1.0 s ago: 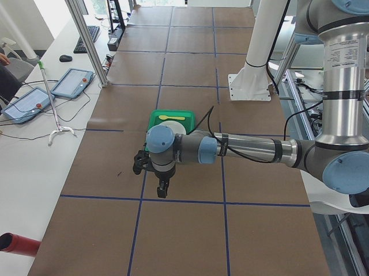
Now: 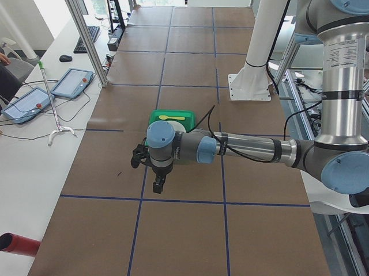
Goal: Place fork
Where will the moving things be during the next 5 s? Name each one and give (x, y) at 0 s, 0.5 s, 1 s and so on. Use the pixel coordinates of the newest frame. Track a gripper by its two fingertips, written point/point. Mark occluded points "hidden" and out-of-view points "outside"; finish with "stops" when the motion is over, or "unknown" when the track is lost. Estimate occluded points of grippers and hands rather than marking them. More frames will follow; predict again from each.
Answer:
pale green plastic fork: hidden (169, 140) (169, 140) (169, 140) (169, 140) (168, 139) (168, 139) (167, 138) (166, 143) (165, 148) (166, 150)
robot gripper: (157, 193)/(159, 190) (163, 150)/(164, 148) (166, 146)/(167, 143) (169, 142)/(170, 139) (170, 141)/(170, 138) (169, 141)/(170, 139) (168, 141)/(169, 139) (167, 141)/(168, 139) (166, 145)/(167, 144) (166, 151)/(166, 149) (167, 153)/(167, 151)

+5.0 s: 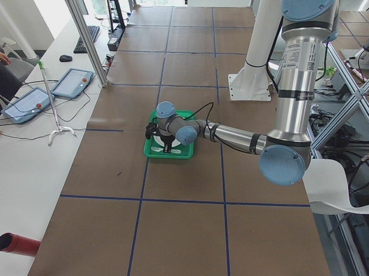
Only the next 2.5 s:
robot gripper: (167, 153)/(167, 151) (167, 153)/(167, 151) (167, 153)/(167, 151) (165, 166)/(165, 163) (161, 190)/(162, 187) (157, 213)/(158, 210)

